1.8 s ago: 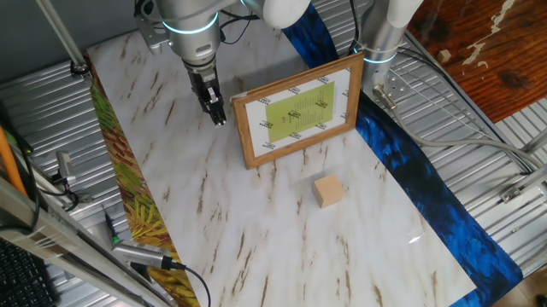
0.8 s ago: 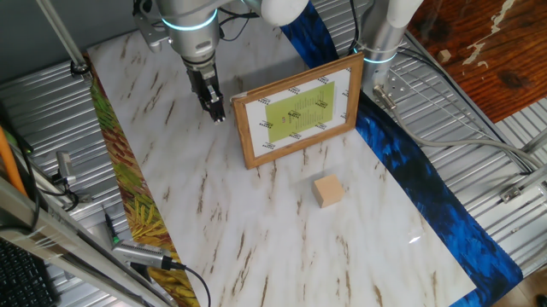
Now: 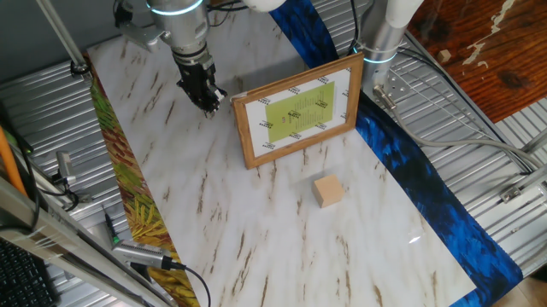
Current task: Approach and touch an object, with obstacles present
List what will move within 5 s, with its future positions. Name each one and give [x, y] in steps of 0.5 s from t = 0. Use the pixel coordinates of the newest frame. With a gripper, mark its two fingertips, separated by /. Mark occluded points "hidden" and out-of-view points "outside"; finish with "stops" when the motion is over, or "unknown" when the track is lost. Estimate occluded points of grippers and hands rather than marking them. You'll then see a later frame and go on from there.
gripper: [212, 117]/[207, 114] [205, 113]/[205, 113] [201, 102]/[201, 102] [203, 94]/[203, 94] [209, 89]/[209, 89] [212, 90]/[212, 90] [212, 90]/[212, 90] [211, 87]/[211, 87] [223, 83]/[223, 83] [225, 95]/[225, 95] [229, 99]/[229, 99]

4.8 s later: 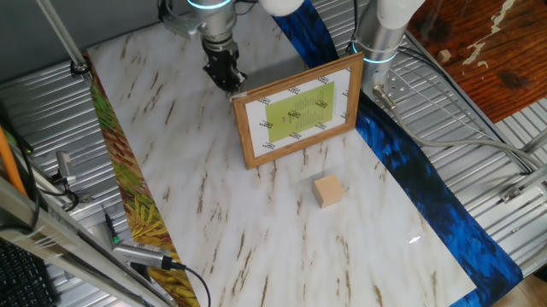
gripper: [229, 99]/[229, 99] [232, 101]/[232, 101] [233, 101]/[233, 101] [232, 101]/[232, 101] [233, 90]/[233, 90] [241, 85]/[241, 85] [245, 87]/[245, 87] [245, 86]/[245, 86] [245, 86]/[245, 86] [245, 85]/[245, 85] [232, 89]/[232, 89]

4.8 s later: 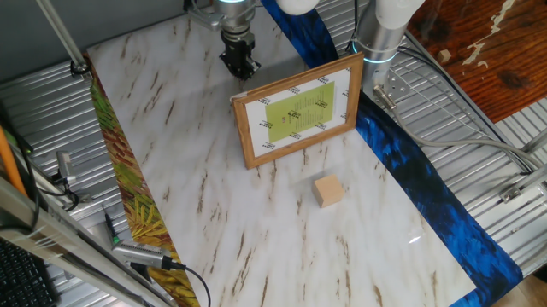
gripper: [241, 85]/[241, 85] [228, 91]/[228, 91] [215, 101]/[215, 101] [207, 110]/[207, 110] [208, 110]/[208, 110] [208, 109]/[208, 109] [208, 110]/[208, 110] [207, 128]/[207, 128] [204, 143]/[204, 143] [206, 154]/[206, 154] [217, 166]/[217, 166]

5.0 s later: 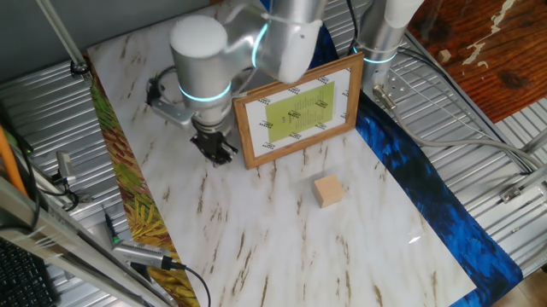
gripper: [217, 167]/[217, 167] [213, 162]/[213, 162] [212, 162]/[212, 162] [212, 162]/[212, 162] [213, 164]/[213, 164] [219, 186]/[219, 186] [225, 192]/[225, 192] [233, 199]/[233, 199] [236, 193]/[236, 193] [235, 194]/[235, 194] [247, 199]/[247, 199]

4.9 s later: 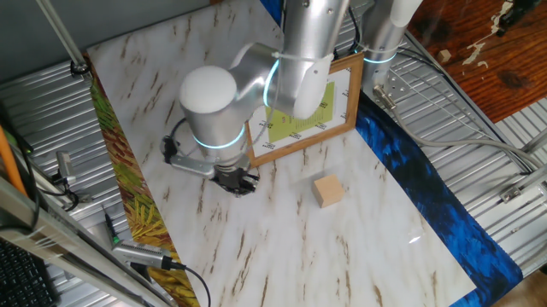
gripper: [240, 196]/[240, 196] [257, 203]/[257, 203] [271, 203]/[271, 203] [272, 204]/[272, 204] [272, 203]/[272, 203] [290, 202]/[290, 202] [302, 200]/[302, 200] [310, 197]/[310, 197] [315, 198]/[315, 198] stops

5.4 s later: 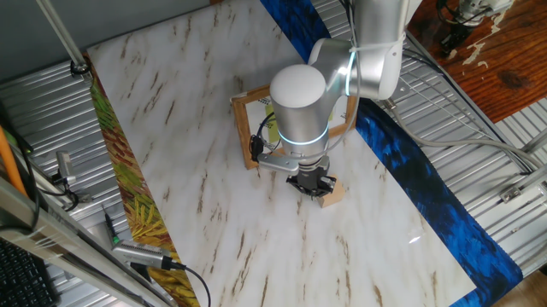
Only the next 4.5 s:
gripper: [315, 198]/[315, 198] [315, 198]/[315, 198] [315, 198]/[315, 198] [315, 198]/[315, 198] [315, 198]/[315, 198] [315, 198]/[315, 198] [311, 199]/[311, 199] [282, 204]/[282, 204] [249, 205]/[249, 205] [246, 204]/[246, 204]

